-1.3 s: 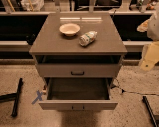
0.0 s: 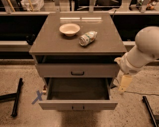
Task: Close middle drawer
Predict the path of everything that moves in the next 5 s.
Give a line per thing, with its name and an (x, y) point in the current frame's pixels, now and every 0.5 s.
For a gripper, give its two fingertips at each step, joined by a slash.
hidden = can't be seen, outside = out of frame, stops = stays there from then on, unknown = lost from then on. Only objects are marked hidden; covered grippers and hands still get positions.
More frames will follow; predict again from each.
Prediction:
gray drawer with black handle: (78, 93) (78, 93) (78, 93) (78, 93) (78, 93) (78, 93) (78, 93) (78, 90) (78, 89) (78, 89) (78, 87)
robot gripper: (115, 60)/(120, 93) (111, 69)/(117, 98) (111, 72)/(117, 100) (113, 80)/(118, 105) (112, 94)/(116, 107) (113, 102)/(115, 108) (113, 107)/(115, 113) (111, 104)/(112, 112) (110, 103)/(110, 111) (108, 101)/(108, 108) (105, 98)/(105, 103)

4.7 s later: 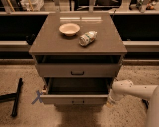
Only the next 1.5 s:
gray drawer with black handle: (78, 89) (78, 86) (78, 80) (78, 80)
robot gripper: (107, 101)/(108, 106) (104, 96)/(104, 101) (101, 90)/(101, 96) (100, 90)/(101, 94)

